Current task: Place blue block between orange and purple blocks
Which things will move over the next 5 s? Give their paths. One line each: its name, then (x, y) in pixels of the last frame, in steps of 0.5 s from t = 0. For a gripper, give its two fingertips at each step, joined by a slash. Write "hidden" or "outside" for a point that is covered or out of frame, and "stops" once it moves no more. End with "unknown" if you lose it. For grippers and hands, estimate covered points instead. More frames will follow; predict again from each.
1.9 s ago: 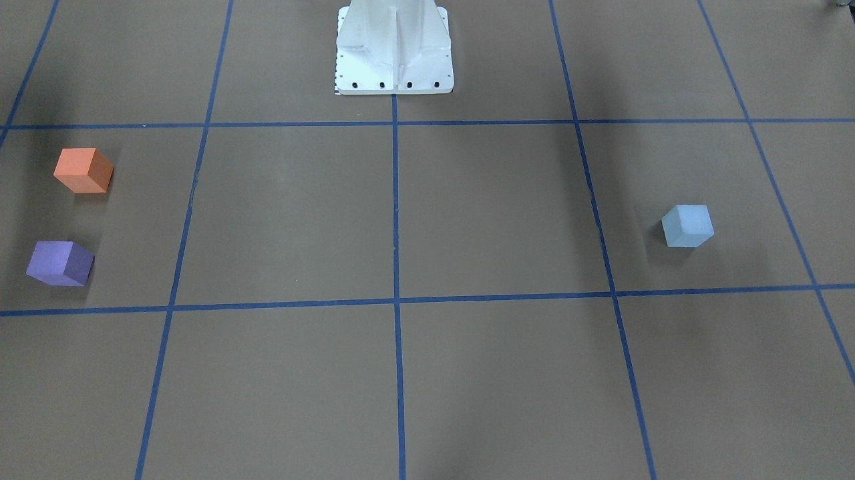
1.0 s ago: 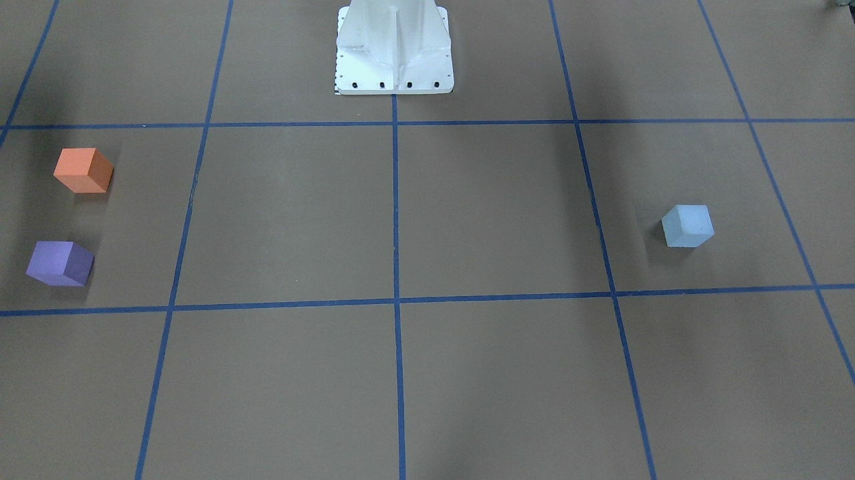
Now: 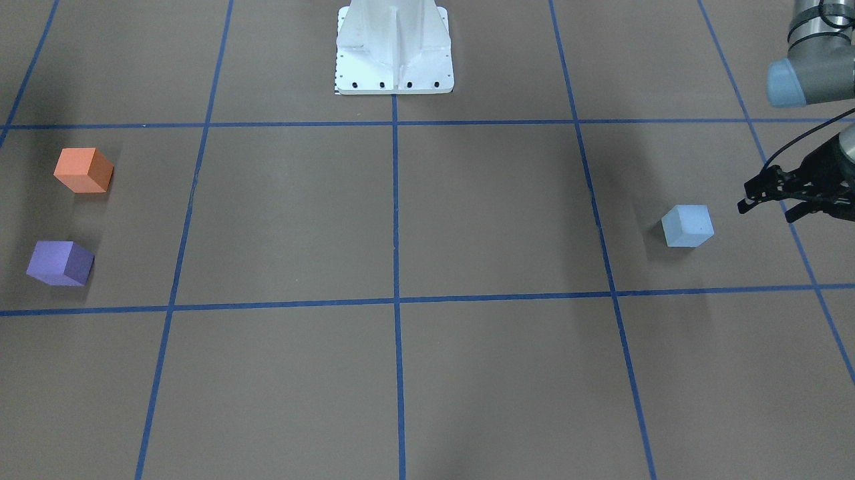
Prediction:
light blue block: (688, 225) (688, 225) (684, 226) (677, 227) (588, 216) (500, 205) (412, 195) (392, 192) stops
robot's left gripper: (789, 219)/(744, 211) (731, 226)/(687, 226) (709, 227)/(666, 227) (685, 229)/(656, 228) (653, 230)/(624, 227) (532, 212)/(502, 210) (425, 195)/(396, 195) (403, 193)/(374, 194) (411, 192)/(366, 193) (476, 183)/(424, 181) (671, 196)/(614, 183)
robot's right gripper: outside outside outside outside outside outside outside outside outside outside (123, 190)/(64, 200)

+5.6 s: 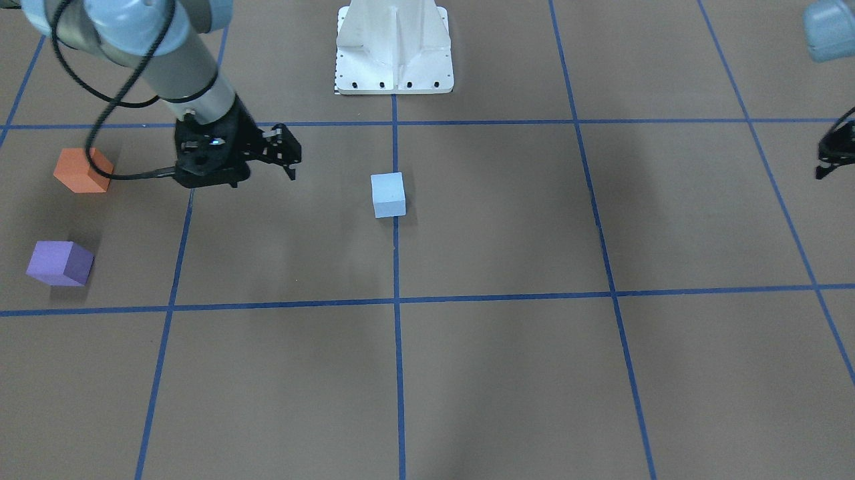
light blue block: (389, 195) (389, 195) (389, 195) (373, 195) (344, 195) (315, 195) (215, 194) (100, 193) (69, 203) (55, 212) (64, 217)
robot's right gripper: (314, 178)/(262, 185) (392, 182)/(343, 187) (410, 188)/(365, 193) (413, 201)/(377, 206) (401, 202)/(373, 205) (348, 197)/(316, 200) (230, 200)/(195, 204) (123, 198)/(88, 201) (83, 207)/(53, 208) (75, 219)/(48, 219) (94, 216)/(50, 218)

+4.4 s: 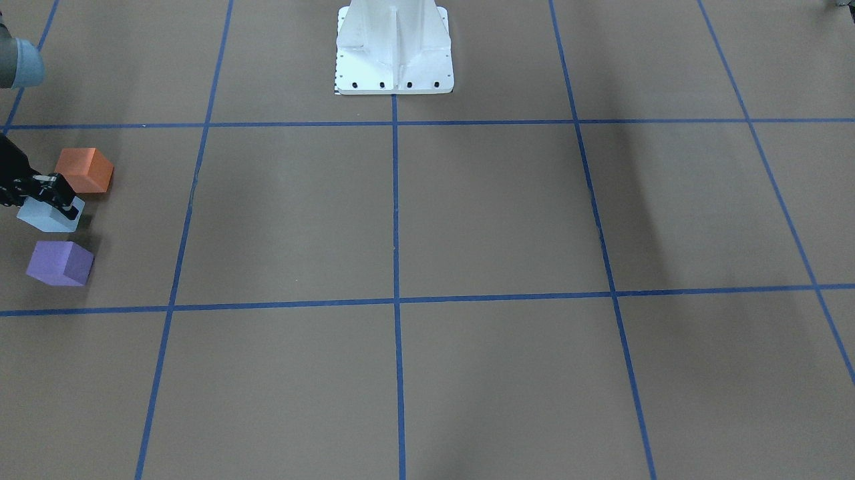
robot's right gripper: (75, 217)/(47, 217) (87, 218)/(50, 219) (97, 212)/(51, 216) (56, 208)/(6, 216) outside outside stops

